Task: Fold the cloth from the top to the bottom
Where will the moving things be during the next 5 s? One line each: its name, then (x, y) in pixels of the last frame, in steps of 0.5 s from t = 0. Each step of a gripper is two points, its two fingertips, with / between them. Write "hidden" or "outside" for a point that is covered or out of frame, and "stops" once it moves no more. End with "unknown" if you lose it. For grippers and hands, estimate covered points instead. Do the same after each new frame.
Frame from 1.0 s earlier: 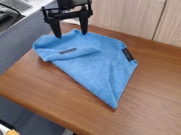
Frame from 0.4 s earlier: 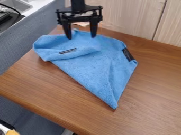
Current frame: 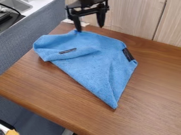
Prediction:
blue cloth: (91, 61) (91, 61) (91, 61) (91, 61) (92, 60) (92, 60) (92, 61) (90, 66) (89, 71) stops
black robot gripper: (80, 31)/(101, 27) (87, 36)/(104, 32) (95, 41)/(107, 36) (98, 39)/(107, 35) (98, 34)/(105, 31) (97, 29)/(102, 26) (94, 35)/(98, 33) (88, 59)/(93, 57) (82, 82)/(87, 80) (73, 83)/(87, 78) (64, 79)/(89, 72)

